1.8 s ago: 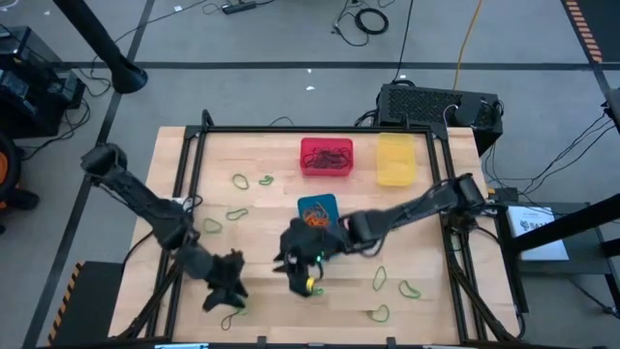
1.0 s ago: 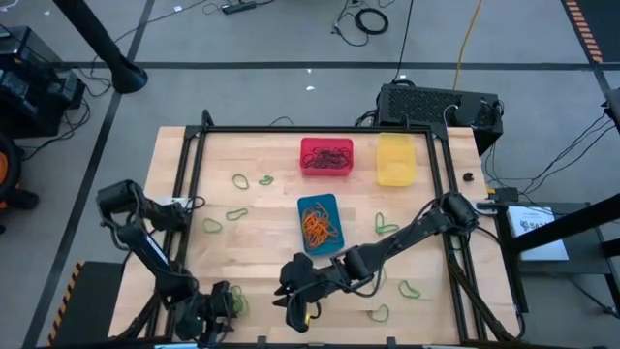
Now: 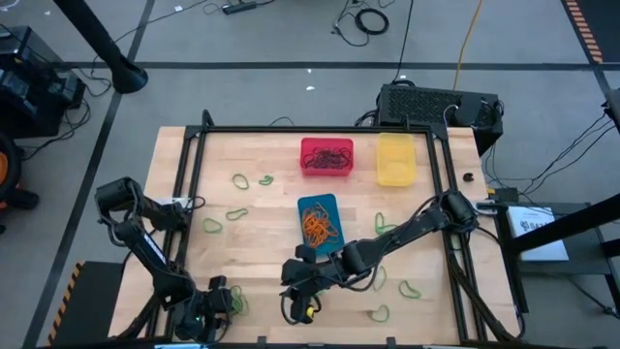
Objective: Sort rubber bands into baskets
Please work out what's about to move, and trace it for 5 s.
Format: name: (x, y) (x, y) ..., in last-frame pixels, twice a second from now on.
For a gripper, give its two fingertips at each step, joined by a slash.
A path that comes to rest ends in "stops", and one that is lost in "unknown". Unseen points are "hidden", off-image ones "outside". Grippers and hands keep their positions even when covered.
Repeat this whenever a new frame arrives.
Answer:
black rubber band: (227, 321) (227, 320) (232, 311) (244, 300) (257, 293) (260, 294) (270, 281) (285, 223) (302, 166) (314, 160) (315, 160)
robot's left gripper: (232, 310)/(230, 323) (231, 313)/(231, 314) (238, 313)/(238, 313) (247, 297)/(247, 297) (257, 292)/(257, 292) (257, 294)/(257, 295) (258, 289)/(257, 292) (274, 217)/(278, 229) (261, 185)/(269, 192) (243, 171)/(250, 180) (242, 172)/(248, 181)
robot's right gripper: (280, 294)/(281, 285) (283, 295)/(284, 286) (272, 292)/(273, 284) (258, 290)/(258, 281) (257, 296)/(256, 281) (260, 296)/(260, 282) (261, 286)/(261, 285) (288, 225)/(288, 225) (317, 147)/(317, 147) (325, 152)/(325, 151) (327, 148)/(329, 146)

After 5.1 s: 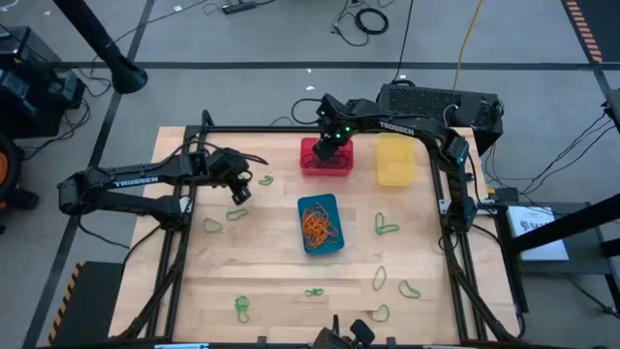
green rubber band: (388, 229) (388, 229) (388, 229) hidden hidden hidden hidden hidden hidden (393, 159) hidden
robot's left gripper: (243, 172)/(249, 181) (251, 173)/(256, 183) (255, 172)/(261, 181) (269, 178)/(274, 187) (268, 180)/(273, 189) (271, 179)/(275, 188) (274, 180)/(277, 189) (239, 141)/(247, 150) (216, 145)/(225, 153) (216, 155)/(224, 163) (217, 155)/(226, 163)
robot's right gripper: (327, 149)/(330, 146) (340, 177)/(345, 172) (368, 216)/(372, 210) (386, 227)/(390, 221) (393, 229)/(393, 228) (395, 192)/(395, 192) (402, 155)/(402, 155) (401, 144)/(401, 144) (399, 154)/(402, 152) (370, 156)/(377, 152) (292, 157)/(296, 151)

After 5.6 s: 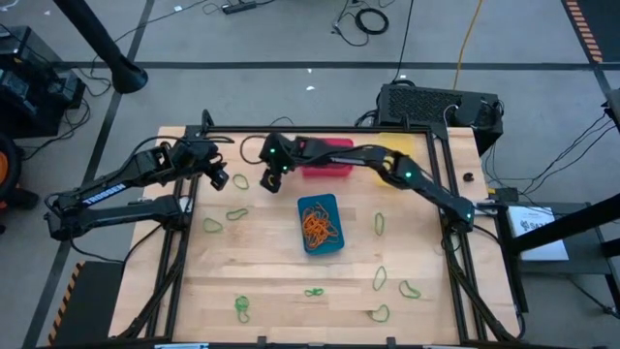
small twisted green rubber band: hidden (265, 180) hidden hidden hidden hidden (394, 169) hidden hidden hidden hidden
robot's left gripper: (218, 156)/(226, 164) (218, 156)/(226, 164) (218, 156)/(226, 164) (227, 156)/(235, 164) (241, 164)/(248, 172) (249, 170)/(255, 178) (261, 175)/(266, 183) (263, 182)/(268, 191) (264, 185)/(268, 194) (254, 192)/(256, 203) (255, 196)/(256, 207)
robot's right gripper: (263, 174)/(268, 165) (266, 184)/(270, 174) (272, 177)/(272, 176) (324, 134)/(324, 133) (369, 131)/(369, 131) (391, 156)/(391, 156) (394, 162)/(398, 160) (383, 172)/(390, 169) (326, 191)/(329, 185) (305, 267)/(301, 258) (305, 302)/(301, 292)

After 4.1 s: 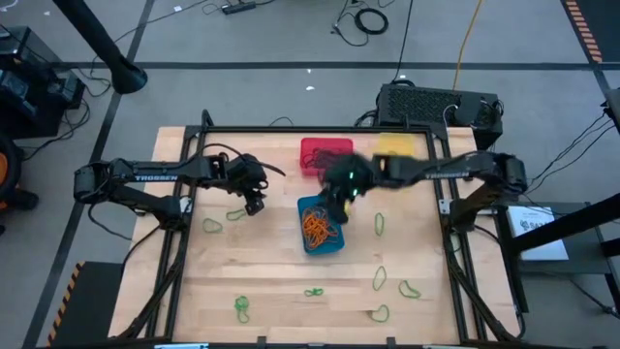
small twisted green rubber band: (314, 292) hidden hidden hidden hidden hidden hidden hidden hidden hidden (384, 173)
robot's left gripper: (261, 186)/(266, 196) (252, 194)/(255, 205) (257, 195)/(258, 206) (261, 194)/(261, 206) (265, 192)/(266, 204) (269, 190)/(269, 202) (267, 190)/(268, 201) (249, 184)/(252, 194) (247, 178)/(253, 187) (247, 176)/(252, 185) (239, 177)/(244, 187)
robot's right gripper: (317, 204)/(319, 196) (306, 282)/(302, 273) (305, 303)/(303, 293) (319, 299)/(318, 292) (331, 287)/(331, 287) (336, 259)/(336, 259) (361, 199)/(361, 199) (397, 152)/(397, 152) (398, 154)/(398, 154) (395, 156)/(400, 152) (332, 149)/(336, 143)

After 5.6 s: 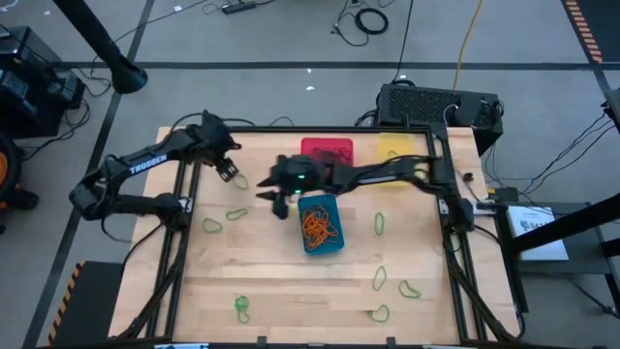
robot's left gripper: (222, 158)/(229, 166) (212, 147)/(221, 154) (211, 146)/(220, 153) (212, 146)/(221, 153) (213, 146)/(222, 154) (216, 147)/(224, 154) stops
robot's right gripper: (257, 193)/(258, 185) (231, 203)/(232, 195) (243, 208)/(245, 201) (247, 213)/(248, 209) (241, 206)/(241, 205) (233, 217)/(234, 207) (239, 224)/(241, 210) (248, 220)/(249, 216) (242, 192)/(242, 192) (299, 174)/(299, 174) (357, 149)/(357, 149)

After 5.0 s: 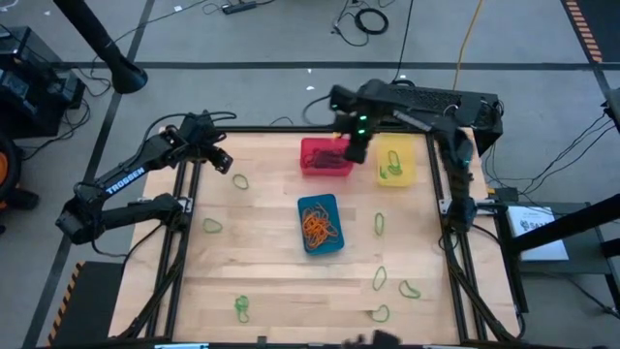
green rubber band: (240, 181) (240, 181) (240, 181) (240, 181) hidden hidden hidden hidden (254, 196) (261, 200) (268, 204)
robot's left gripper: (218, 149)/(227, 155) (224, 144)/(234, 147) (232, 151)/(242, 151) (239, 160)/(249, 161) (225, 171)/(235, 175) (230, 175)/(238, 181) (233, 176)/(238, 180) (248, 184)/(248, 185) (263, 194)/(264, 195) (271, 202)/(271, 202) (273, 199)/(273, 199)
robot's right gripper: (357, 149)/(357, 149) (385, 157)/(385, 157) (397, 160)/(399, 157) (390, 163)/(397, 153) (338, 155)/(346, 149) (302, 167)/(308, 159) (299, 173)/(306, 165) (295, 186)/(302, 175) (269, 191)/(276, 182) (267, 198)/(273, 191) (270, 202)/(275, 195)

